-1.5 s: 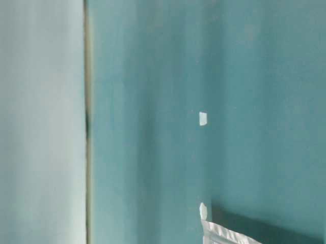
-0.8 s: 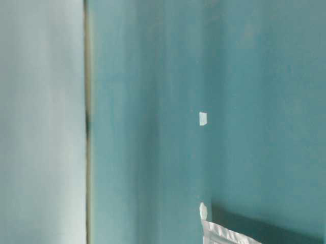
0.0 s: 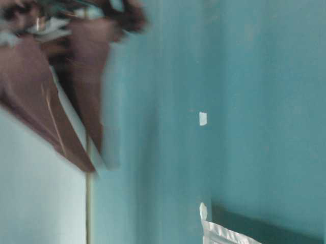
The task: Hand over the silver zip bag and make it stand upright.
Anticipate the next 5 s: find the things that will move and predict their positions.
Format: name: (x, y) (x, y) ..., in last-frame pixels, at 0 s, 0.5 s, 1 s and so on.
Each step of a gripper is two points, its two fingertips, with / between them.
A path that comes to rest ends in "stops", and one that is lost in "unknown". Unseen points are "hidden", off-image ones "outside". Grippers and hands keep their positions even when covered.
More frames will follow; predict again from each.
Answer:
silver zip bag: (224, 237) (224, 237) (224, 237) (224, 237) (224, 237) hidden hidden (84, 229) (105, 186) (76, 132) (65, 129)
left gripper: (92, 171)/(105, 166) (145, 204)/(175, 182) (198, 237)/(244, 198) (208, 243)/(259, 219) (207, 243)/(260, 240) (224, 243)/(241, 243) (180, 243)/(188, 243) (67, 243)/(73, 243) (34, 207)/(37, 202) (11, 143)/(12, 141) (12, 137)/(13, 135)

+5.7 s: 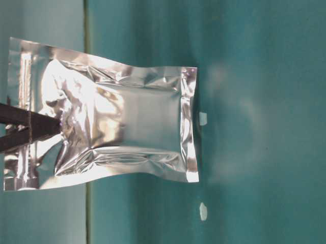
silver zip bag: (98, 119) (99, 121) (100, 121) (100, 123) (101, 124) (102, 125) (103, 125) (103, 125) (103, 126) (103, 125) (102, 123)
left gripper: (60, 126)/(61, 125) (64, 130)/(65, 128) (65, 129)/(66, 128) (67, 133)/(68, 132) (68, 134)/(70, 133) (71, 135)/(72, 133) (73, 135)/(74, 134) (72, 135)/(73, 133) (72, 136)/(73, 134) (65, 145)/(69, 137) (52, 157)/(60, 140)
right gripper: outside outside outside (70, 234)/(61, 243) (98, 201)/(86, 208) (133, 160)/(117, 165) (168, 119)/(148, 122) (164, 121)/(159, 123) stops

